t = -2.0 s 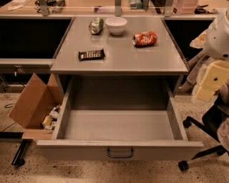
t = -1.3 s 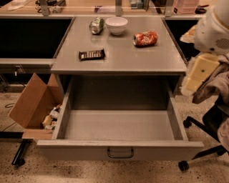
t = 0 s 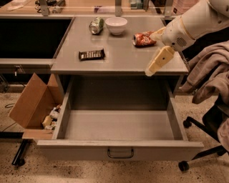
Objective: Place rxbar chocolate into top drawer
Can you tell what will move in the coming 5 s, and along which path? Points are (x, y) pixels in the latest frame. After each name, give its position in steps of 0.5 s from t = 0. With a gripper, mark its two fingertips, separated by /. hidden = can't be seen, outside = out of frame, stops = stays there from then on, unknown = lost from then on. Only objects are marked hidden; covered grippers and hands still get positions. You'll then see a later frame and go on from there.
robot gripper: (148, 74)/(151, 36) (143, 71)/(145, 35) (125, 63)/(130, 32) (115, 63)/(121, 33) (109, 62)/(117, 35) (104, 61)/(115, 35) (102, 59)/(113, 34) (98, 58)/(110, 34) (95, 59)/(107, 36) (93, 60)/(105, 38) (92, 60)/(104, 40)

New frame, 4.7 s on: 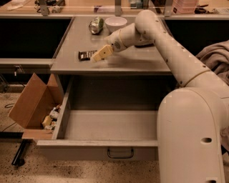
black rxbar chocolate bar: (92, 55) (92, 55) (92, 55) (92, 55) (91, 55) (91, 53) (90, 51) (90, 52) (91, 56) (99, 74) (106, 89)
robot gripper: (93, 60)/(105, 39) (91, 61)/(103, 41) (90, 61)/(102, 43) (91, 60)/(98, 46) (91, 58)/(96, 47) (90, 55)/(94, 47) (89, 54)/(93, 46) (89, 56)/(93, 45) (89, 59)/(93, 47) (97, 78)/(100, 66) (102, 93)/(104, 81)

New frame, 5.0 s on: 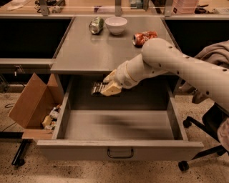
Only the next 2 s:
black rxbar chocolate bar: (106, 89) (110, 97) (112, 103) (112, 107) (112, 108)
robot gripper: (102, 93)/(104, 81) (107, 100)/(109, 89) (109, 106)/(112, 96) (110, 110)/(113, 100) (110, 112)/(113, 102)

